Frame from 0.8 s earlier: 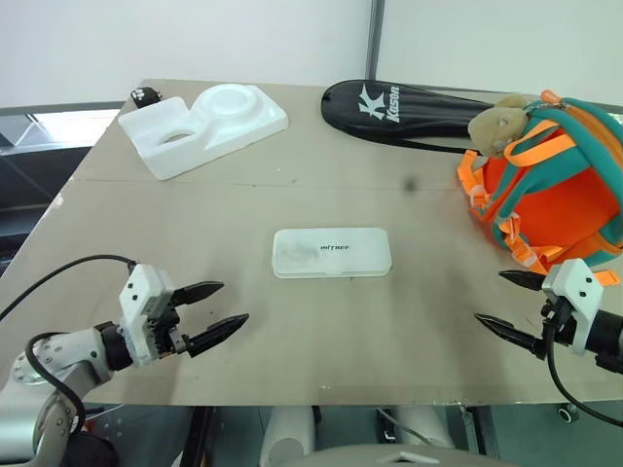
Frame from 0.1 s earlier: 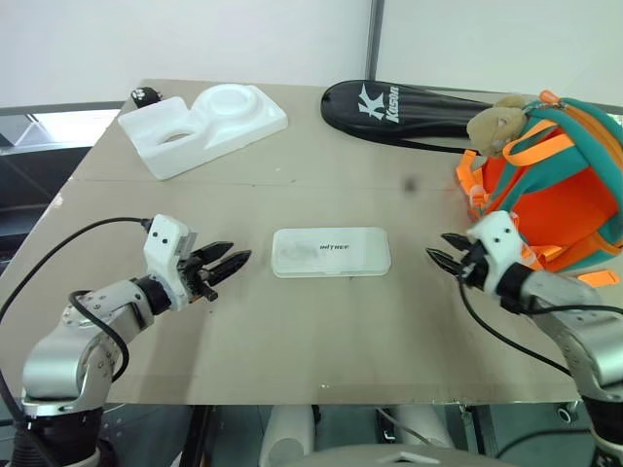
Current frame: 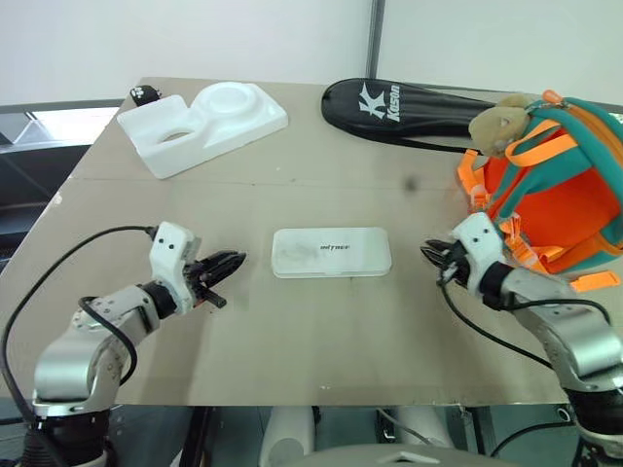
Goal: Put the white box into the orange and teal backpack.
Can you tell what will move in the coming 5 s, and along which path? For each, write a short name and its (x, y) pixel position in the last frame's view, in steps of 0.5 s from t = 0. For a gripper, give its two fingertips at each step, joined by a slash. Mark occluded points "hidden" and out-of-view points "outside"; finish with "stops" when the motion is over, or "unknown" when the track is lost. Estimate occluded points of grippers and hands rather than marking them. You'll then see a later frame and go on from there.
white box: (331, 252) (338, 270) (340, 284) (328, 284) (315, 284) (324, 242) (332, 228) (285, 180) (217, 161) (241, 167) (290, 177)
orange and teal backpack: (557, 184) (557, 184) (557, 184) (557, 184) (557, 184) (555, 183) (552, 174) (510, 152) (436, 179) (425, 188) (430, 190)
tan plush keychain: (497, 127) (496, 127) (494, 127) (494, 127) (494, 127) (494, 127) (505, 111) (447, 89) (381, 173) (389, 203) (416, 214)
left gripper: (238, 252)/(246, 255) (265, 277)/(271, 281) (277, 296)/(283, 298) (285, 295)/(291, 291) (293, 295)/(300, 284) (299, 250)/(306, 243) (307, 236)/(314, 229) (270, 192)/(275, 184) (205, 177)/(210, 169) (224, 186)/(229, 179) (265, 197)/(271, 193)
right gripper: (425, 241)/(420, 247) (412, 265)/(409, 271) (405, 283)/(402, 288) (393, 277)/(391, 282) (382, 270)/(380, 275) (499, 221)/(460, 231) (510, 147)/(493, 157) (459, 92)/(451, 94) (413, 185)/(408, 188) (420, 205)/(415, 209) (438, 197)/(434, 202)

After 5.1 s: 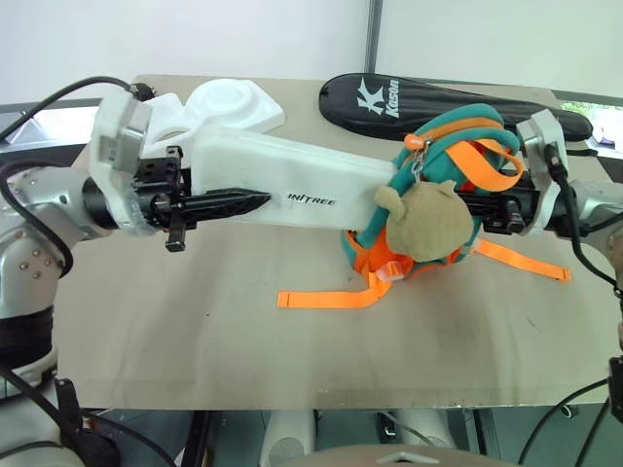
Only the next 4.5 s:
white box: (293, 181) (287, 203) (311, 198) (375, 198) hidden hidden hidden hidden hidden hidden
orange and teal backpack: (430, 192) (426, 201) (423, 203) (421, 202) (404, 193) (403, 190) (402, 182) (387, 169) (400, 183) (405, 189)
tan plush keychain: (427, 220) (453, 245) (460, 239) (370, 219) (366, 204) (363, 196) (302, 151) (282, 249) (287, 245) (310, 248)
left gripper: (267, 200)/(273, 197) (255, 217)/(261, 216) (282, 213)/(289, 212) (362, 206)/(368, 210) (292, 154)/(307, 170) (370, 202)/(381, 197) (311, 150)/(317, 141) (289, 250)/(294, 244) (278, 228)/(301, 239) (270, 228)/(298, 248)
right gripper: (443, 197)/(439, 202) (453, 207)/(449, 214) (452, 208)/(448, 215) (411, 217)/(407, 223) (403, 205)/(400, 209) (399, 204)/(395, 209) (407, 166)/(403, 171) (422, 130)/(419, 135) (465, 170)/(441, 199) (493, 197)/(462, 234)

